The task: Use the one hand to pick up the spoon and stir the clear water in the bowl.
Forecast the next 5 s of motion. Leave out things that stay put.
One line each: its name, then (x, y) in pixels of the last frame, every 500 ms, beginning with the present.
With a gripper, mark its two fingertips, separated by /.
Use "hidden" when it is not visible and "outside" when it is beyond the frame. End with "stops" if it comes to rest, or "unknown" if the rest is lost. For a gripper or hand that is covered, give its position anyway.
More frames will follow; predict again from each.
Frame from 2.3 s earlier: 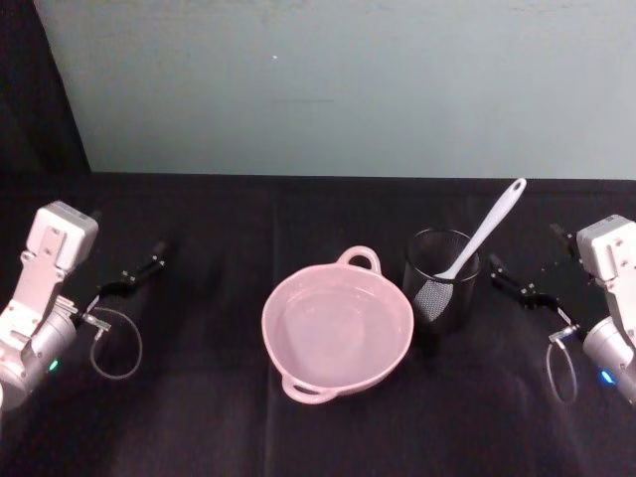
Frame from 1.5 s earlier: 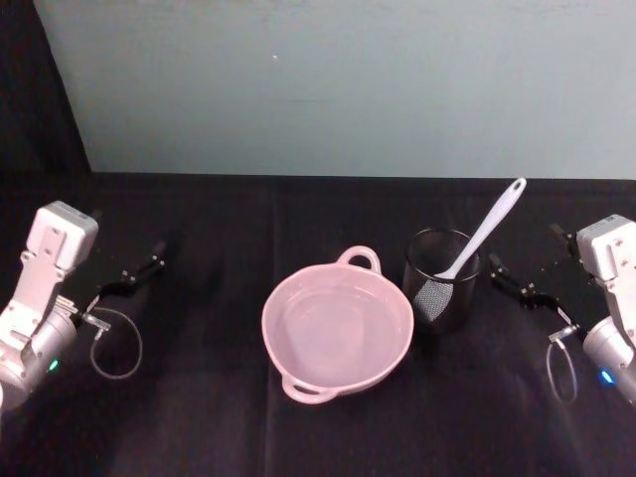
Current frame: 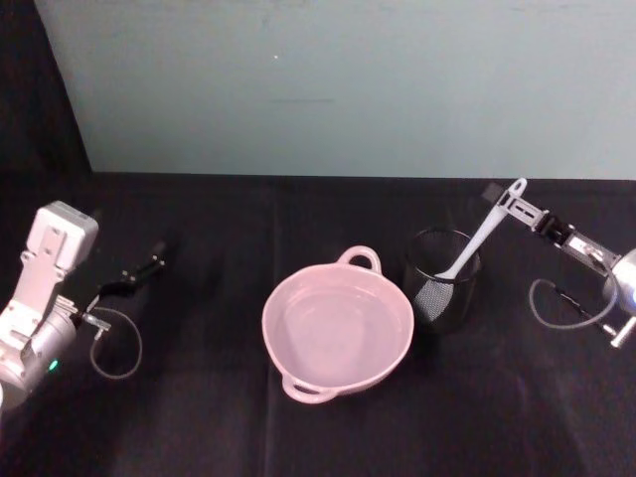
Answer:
white silicone spatula spoon: (470, 250) (470, 250) (470, 250) (470, 250) (471, 246) (478, 224) (484, 201) (469, 165) (416, 128) (350, 167) (335, 215)
robot's right gripper: (487, 195)/(516, 211) (474, 198)/(504, 211) (472, 197)/(503, 210) (476, 198)/(499, 208) (485, 202)/(493, 206) (488, 204)/(493, 206) (500, 173)/(505, 174) (494, 98)/(500, 96) (410, 69)/(417, 65) (334, 130)/(339, 124) (313, 190)/(319, 184)

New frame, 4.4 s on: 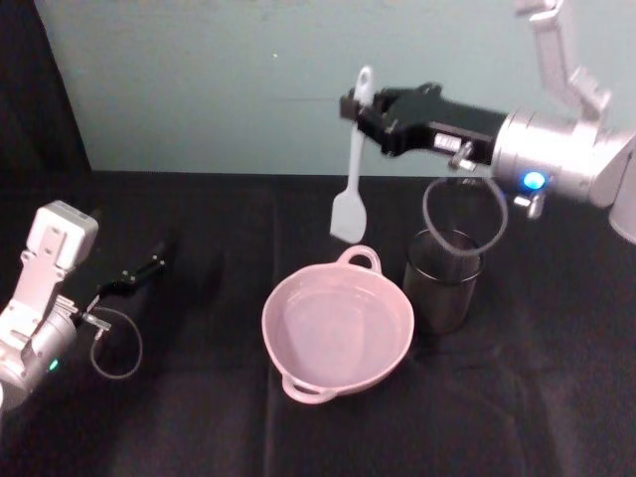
white silicone spatula spoon: (353, 157) (338, 205) (323, 253) (324, 255) (329, 253) (322, 260) (306, 271) (307, 255) (339, 247) (341, 257) (320, 254)
robot's right gripper: (344, 114)/(350, 108) (316, 179)/(321, 173) (311, 216)/(315, 209) (311, 217)/(316, 211) (316, 217)/(321, 211) (305, 228)/(309, 220) (288, 243)/(292, 235) (281, 224)/(286, 216) (324, 211)/(329, 204) (318, 238)/(323, 231) (270, 242)/(275, 234)

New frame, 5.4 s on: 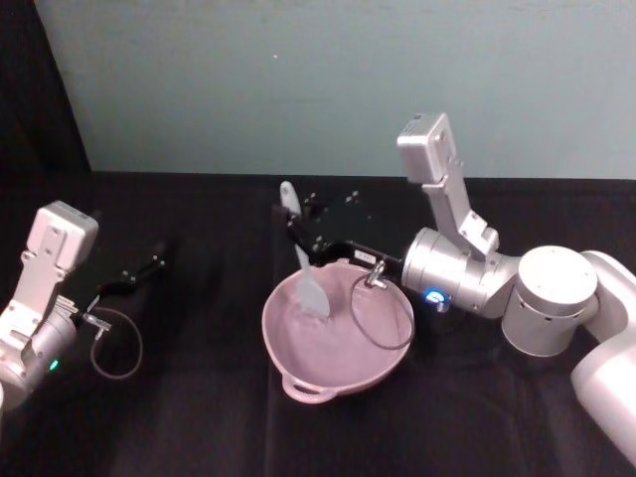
white silicone spatula spoon: (303, 251) (329, 255) (353, 268) (338, 290) (332, 310) (347, 304) (328, 286) (302, 271) (330, 250) (350, 260) (309, 273)
robot's right gripper: (279, 213)/(284, 206) (326, 203)/(332, 196) (328, 233)/(334, 226) (312, 254)/(318, 247) (305, 277)/(311, 269) (328, 281)/(334, 273) (315, 247)/(320, 239) (282, 242)/(288, 234) (316, 211)/(322, 204) (343, 226)/(349, 219) (287, 248)/(293, 241)

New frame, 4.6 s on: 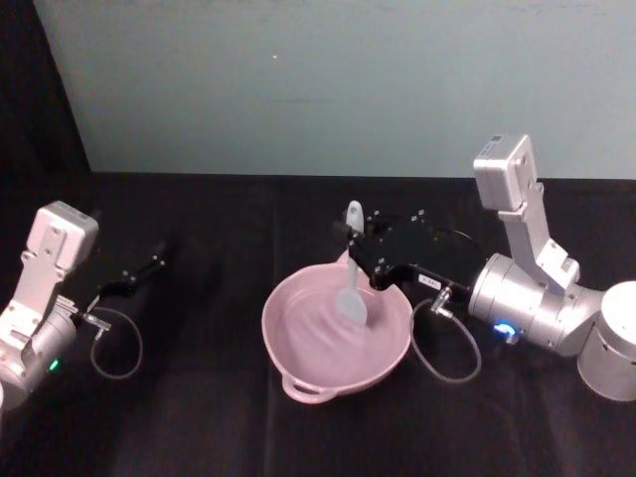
white silicone spatula spoon: (353, 263) (298, 275) (320, 248) (318, 264) (317, 273) (322, 250) (342, 247) (365, 266) (322, 286) (299, 268) (326, 242)
robot's right gripper: (338, 232)/(344, 225) (281, 243)/(287, 235) (300, 213)/(306, 207) (336, 221)/(342, 214) (282, 247)/(287, 240) (279, 218)/(285, 211) (333, 198)/(339, 192) (344, 232)/(350, 225) (303, 254)/(309, 247) (272, 232)/(278, 225) (305, 202)/(311, 196)

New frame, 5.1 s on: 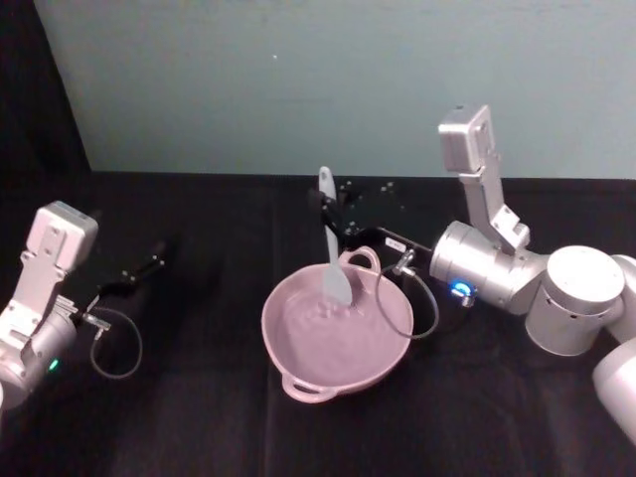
white silicone spatula spoon: (334, 237) (359, 249) (314, 283) (301, 261) (344, 237) (406, 200) (461, 187) (474, 206) (465, 232) (467, 248) (468, 250)
robot's right gripper: (315, 198)/(320, 192) (341, 212)/(346, 206) (294, 246)/(300, 240) (281, 223)/(286, 216) (321, 201)/(327, 195) (387, 146)/(395, 142) (492, 126)/(500, 126) (488, 152)/(496, 152) (485, 183)/(492, 184) (484, 200)/(491, 202) (485, 203)/(491, 204)

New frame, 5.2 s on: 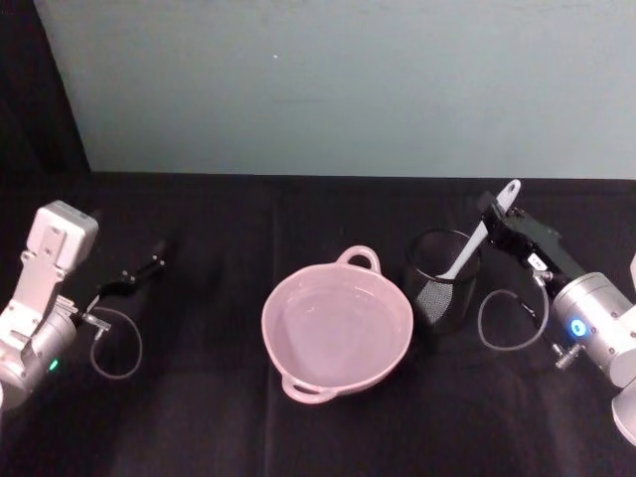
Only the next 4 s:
robot's right gripper: (483, 203)/(492, 204) (470, 198)/(500, 204) (462, 198)/(509, 206) (479, 221)/(538, 218) (493, 244)/(556, 236) (557, 271)/(627, 263) (585, 277)/outside stops

